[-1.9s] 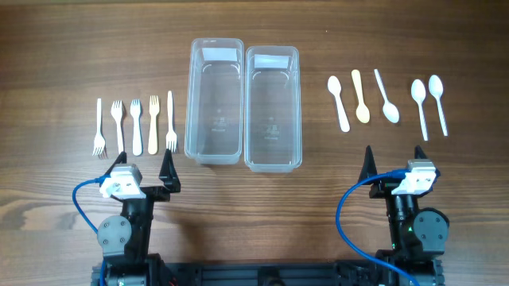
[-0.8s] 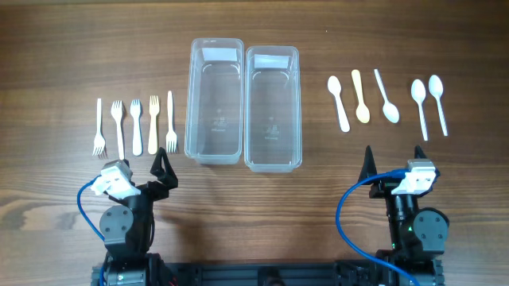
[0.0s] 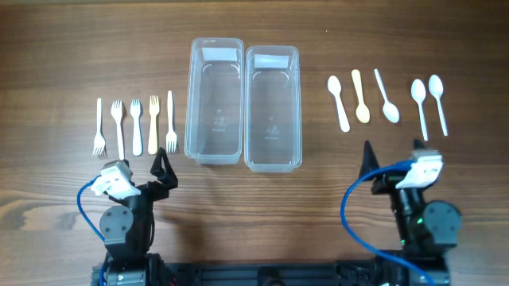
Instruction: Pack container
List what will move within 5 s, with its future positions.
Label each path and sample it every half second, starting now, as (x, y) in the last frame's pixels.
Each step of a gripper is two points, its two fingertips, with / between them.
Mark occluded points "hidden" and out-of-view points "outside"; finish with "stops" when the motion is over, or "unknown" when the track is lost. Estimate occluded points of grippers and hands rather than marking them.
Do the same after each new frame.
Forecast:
yellow plastic spoon: (361, 98) (361, 98) (361, 98) (361, 98) (361, 98) (354, 94) (336, 84) (318, 75) (288, 96) (284, 133) (285, 141)
robot's right gripper: (368, 141)/(413, 138) (372, 65)/(418, 61) (361, 86)/(387, 83) (351, 98)/(371, 96) (350, 100)/(369, 97) (350, 104)/(368, 101) (364, 99)/(365, 99) (352, 67)/(354, 66) (276, 101)/(278, 101) (267, 105)/(286, 102) (326, 75)/(346, 74)

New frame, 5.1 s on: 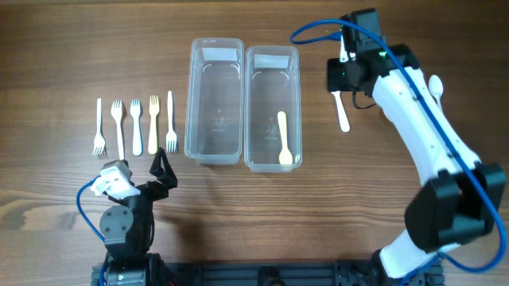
thick-handled white spoon: (338, 102) (338, 102) (344, 106) (330, 111) (301, 117) (277, 121) stops
white plastic spoon: hidden hidden (387, 99) (387, 99) (387, 99) (387, 99) (387, 99) (387, 99) (386, 100) (381, 97) (349, 87)
robot's right gripper: (332, 77)/(352, 76) (324, 104)/(342, 100) (343, 103)/(345, 103) (323, 68)/(326, 67) (278, 97)/(282, 96) (290, 92)/(314, 88) (395, 80)/(436, 85) (386, 96)/(421, 94) (373, 106)/(402, 103) (385, 106)/(386, 106) (357, 67)/(357, 67)

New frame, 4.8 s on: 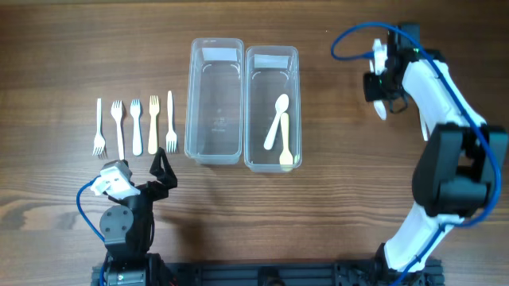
white plastic spoon: (376, 91) (309, 81) (279, 115) (272, 128) (272, 130) (272, 130) (272, 130) (272, 130) (272, 130) (273, 133) (274, 138)
white plastic spoon: (420, 106) (420, 106) (420, 106) (420, 106) (420, 106) (420, 106) (420, 106) (418, 107) (406, 91) (366, 86) (309, 92)
robot's right gripper: (375, 91)/(376, 91) (303, 78)/(303, 78) (257, 107)/(279, 98) (346, 85)/(386, 81) (420, 89)/(455, 93) (413, 100)/(440, 102) (405, 107)/(431, 106) (411, 107)/(419, 107) (410, 109)/(411, 109) (339, 61)/(340, 61) (265, 89)/(268, 88)

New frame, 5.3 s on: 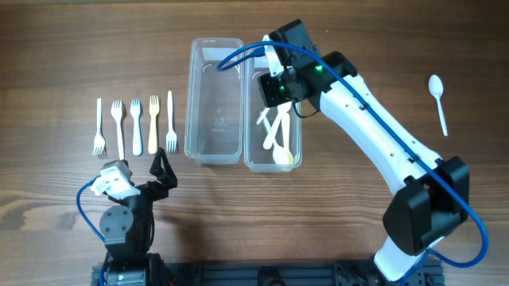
white plastic spoon: (275, 141) (267, 141) (260, 141) stops
white plastic spoon: (438, 102) (438, 102) (438, 102) (438, 102) (439, 102) (394, 84) (337, 61) (306, 97) (282, 126) stops
robot's right gripper: (262, 91)/(270, 88) (381, 65)/(410, 67) (454, 70)/(480, 74) (430, 95)/(448, 95) (436, 102)/(442, 103) (430, 85)/(431, 85) (334, 61)/(334, 61) (269, 89)/(269, 89) (347, 66)/(379, 70) (385, 83)/(425, 90) (397, 125)/(445, 130)

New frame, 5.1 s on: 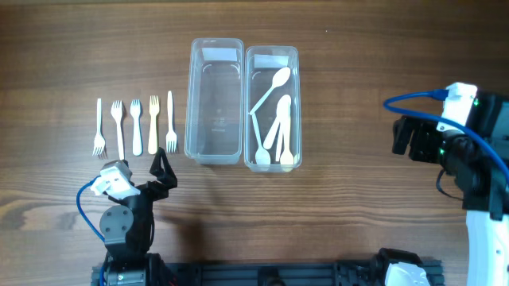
yellow plastic fork: (154, 124) (154, 124) (154, 124) (154, 124) (154, 124) (154, 124) (154, 124) (154, 124) (150, 120) (162, 107) (198, 106)
robot's left gripper: (126, 160)/(161, 150) (126, 160)/(161, 150) (138, 159)/(172, 153) (94, 173)/(140, 161) (122, 141)/(161, 124) (122, 114)/(148, 109) (136, 115)/(162, 114) (144, 122)/(167, 122) (153, 121)/(156, 121) (137, 87)/(138, 87) (205, 98)/(206, 99)
robot's right gripper: (396, 124)/(443, 130) (382, 125)/(424, 132) (383, 109)/(424, 115) stops

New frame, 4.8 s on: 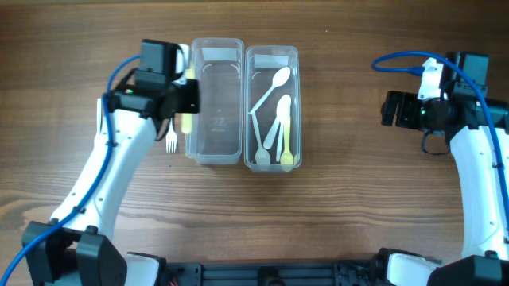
yellow plastic fork: (188, 94) (207, 119) (201, 126) stops
white plastic fork: (171, 124) (171, 124) (171, 124) (171, 124) (171, 124) (171, 124) (171, 124) (172, 126) (188, 112) (204, 98) (212, 123)
robot's left gripper: (188, 92)/(189, 92) (200, 109)/(219, 109) (130, 88)/(157, 82) (142, 104)/(160, 101) (159, 117)/(173, 115) (170, 118)/(185, 117) (169, 122)/(183, 121) (174, 126)/(175, 126) (161, 96)/(161, 96) (205, 94)/(206, 94) (206, 98)/(217, 98)

